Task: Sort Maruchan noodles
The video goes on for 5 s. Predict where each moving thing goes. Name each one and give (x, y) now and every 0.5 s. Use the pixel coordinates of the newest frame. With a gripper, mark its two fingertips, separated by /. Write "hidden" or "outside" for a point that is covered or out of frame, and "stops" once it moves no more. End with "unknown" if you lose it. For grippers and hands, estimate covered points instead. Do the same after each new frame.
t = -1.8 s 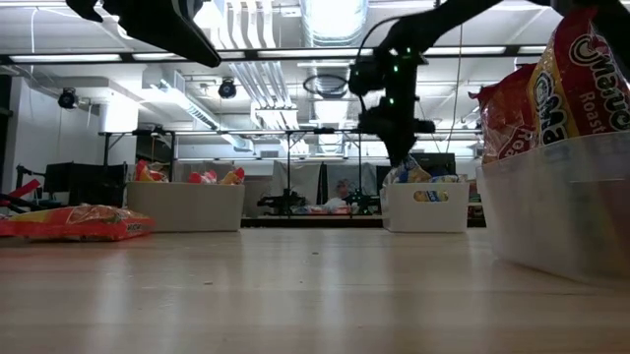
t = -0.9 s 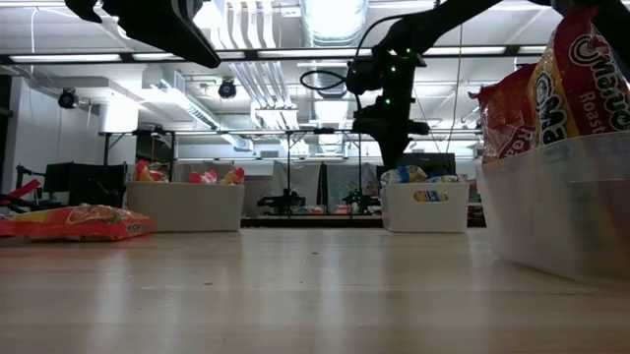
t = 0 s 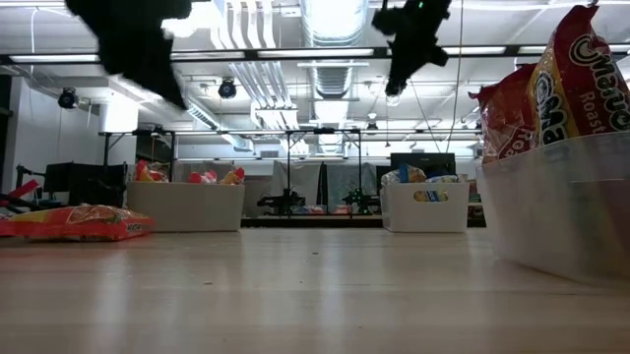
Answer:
orange noodle packet: (76, 223) (76, 223) (76, 223) (78, 219) (98, 206) (134, 211) (151, 227) (154, 228) (157, 228) (146, 217) (188, 115)
robot's left gripper: (189, 106)/(190, 105) (94, 170)/(99, 174) (101, 198)/(93, 210) (77, 213)/(71, 224) (109, 188)/(109, 188) (166, 82)/(166, 82) (167, 120)/(161, 118) (140, 197)/(96, 213) (151, 224)/(116, 247) (138, 227)/(135, 228) (200, 68)/(200, 68)
robot's right gripper: (393, 94)/(393, 94) (392, 65)/(392, 65) (413, 101)/(413, 101) (411, 110)/(411, 110) (408, 104)/(408, 104) (402, 98)/(402, 98) (406, 109)/(406, 109) (409, 113)/(409, 113) stops

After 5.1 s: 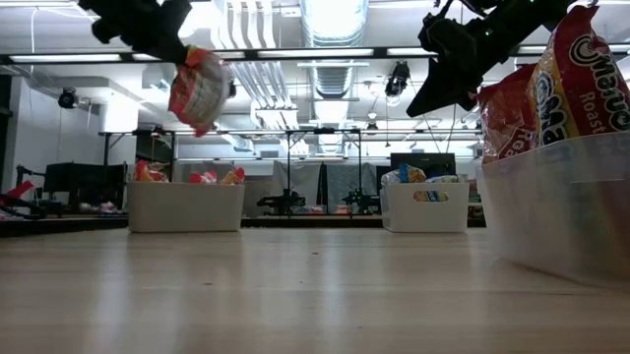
orange noodle packet: (200, 90) (192, 132) (187, 160) (188, 166) (189, 171) (187, 181) (179, 190) (172, 189) stops
robot's left gripper: (192, 64)/(192, 64) (184, 103)/(184, 103) (192, 128)/(192, 128) (170, 161)/(173, 161) (182, 112)/(192, 114) (192, 140)/(199, 141) (182, 166)/(185, 167) (165, 173)/(168, 174) (185, 139)/(188, 139) (128, 104)/(127, 99) outside

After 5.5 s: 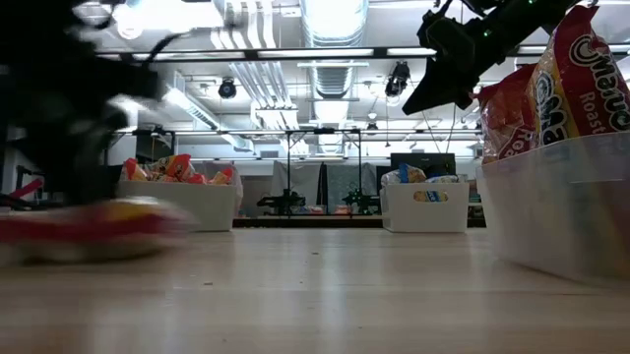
dark red noodle packet: (87, 231) (234, 228) (253, 226) (254, 226) (258, 214) (263, 196) (268, 178) (327, 91) (377, 28) (513, 23) (585, 53)
robot's left gripper: (77, 216)/(73, 218) (228, 147)/(225, 149) (217, 210)/(214, 212) (207, 229)/(204, 231) (211, 230)/(210, 232) (210, 231)/(209, 234) (207, 124)/(205, 125) outside outside outside outside
robot's right gripper: (404, 110)/(404, 110) (403, 116)/(403, 116) (375, 171)/(386, 185) (308, 189)/(337, 221) (269, 191)/(298, 229) (277, 198)/(285, 210) (278, 151)/(278, 151) (333, 65)/(333, 65) outside (527, 8)/(527, 9) (612, 8)/(612, 8)

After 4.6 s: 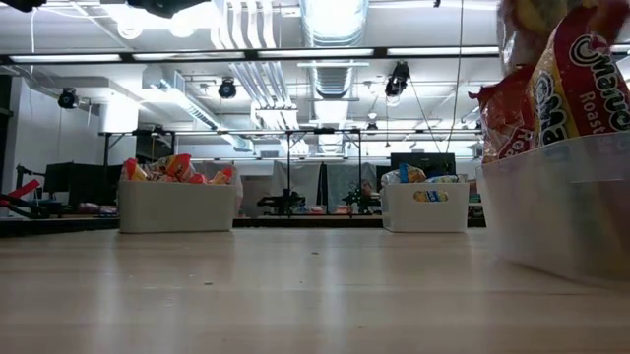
dark red noodle packet: (544, 25) (595, 60) (617, 85) (616, 105) hidden hidden hidden hidden hidden hidden hidden
robot's right gripper: outside (618, 19)/(618, 19) outside outside outside outside (555, 27)/(555, 27) outside outside outside outside

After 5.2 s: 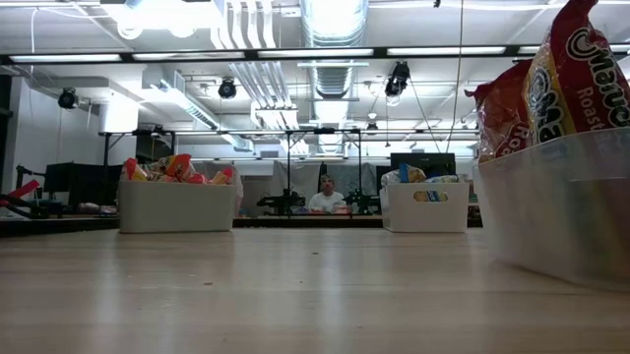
robot's left gripper: outside (199, 84)/(197, 83) (186, 52)/(179, 44) (217, 45)/(213, 39) (223, 36)/(218, 31) (223, 36)/(218, 31) (223, 36)/(218, 31) (225, 34)/(220, 29) (226, 32)/(221, 27) (226, 6)/(218, 0) outside
robot's right gripper: outside (448, 83)/(448, 83) (445, 82)/(445, 82) (582, 10)/(582, 10) outside outside outside outside outside (523, 42)/(523, 42) outside

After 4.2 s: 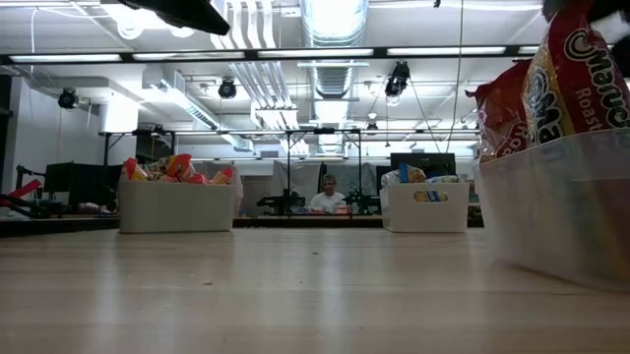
robot's left gripper: (226, 30)/(220, 26) outside outside (205, 46)/(204, 44) (197, 87)/(196, 86) (174, 89)/(173, 87) (170, 103)/(170, 102) stops
robot's right gripper: outside outside outside (437, 4)/(437, 4) (462, 51)/(462, 51) (490, 49)/(490, 49) (483, 95)/(483, 95) (484, 114)/(484, 114) stops

